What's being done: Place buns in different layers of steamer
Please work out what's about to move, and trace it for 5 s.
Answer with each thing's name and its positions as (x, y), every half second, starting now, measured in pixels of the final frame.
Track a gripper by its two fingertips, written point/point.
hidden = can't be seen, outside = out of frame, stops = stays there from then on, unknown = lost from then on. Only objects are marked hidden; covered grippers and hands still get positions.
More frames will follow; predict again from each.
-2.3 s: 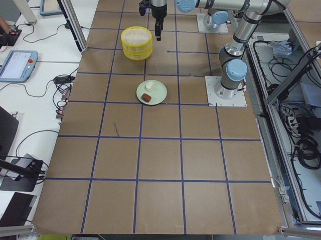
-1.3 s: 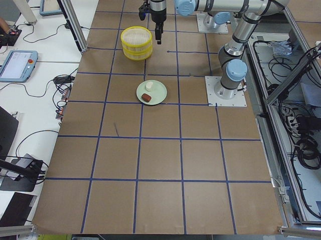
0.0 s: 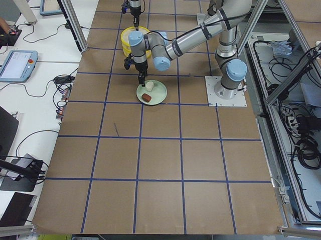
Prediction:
white bun: (149, 86) (149, 86) (149, 86) (147, 75) (143, 59) (141, 44) (136, 43) (131, 44) hidden hidden hidden
yellow steamer layer: (136, 40) (137, 26) (138, 13) (139, 8) (139, 6) (139, 4) (137, 7) (136, 10) (135, 17) (136, 26) (136, 34)
right gripper: (142, 86)/(142, 82) (145, 88)/(145, 83) (148, 89)/(148, 84) (145, 78)/(146, 73) (141, 61)/(142, 57) (141, 45)/(141, 42) (138, 47)/(138, 44) (135, 51)/(135, 47) (136, 62)/(136, 58) (139, 78)/(139, 73) (142, 93)/(143, 88)

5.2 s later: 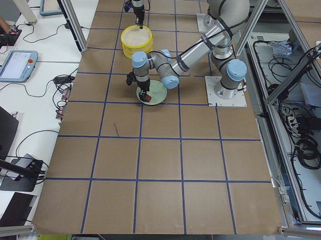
brown bun: (146, 97) (145, 94) (143, 90) (143, 75) (142, 57) (141, 50) (140, 47) (140, 46) (140, 46) (140, 46) (139, 39)
right gripper: (143, 101)/(144, 95) (142, 96)/(143, 92) (141, 92)/(142, 88) (141, 77)/(142, 73) (141, 58)/(142, 54) (141, 51)/(141, 47) (140, 48)/(140, 45) (139, 47)/(140, 43) (139, 47)/(140, 43) (139, 47)/(140, 43) (139, 40)/(140, 37)

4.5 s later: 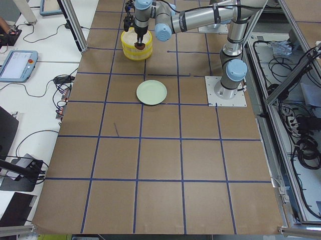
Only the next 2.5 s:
brown bun: (140, 46) (139, 38) (139, 31) (138, 33) stops
right gripper: (139, 47)/(140, 43) (139, 39)/(140, 36) (139, 33)/(139, 29) (139, 35)/(139, 32) (142, 36)/(142, 32) (146, 35)/(146, 32)

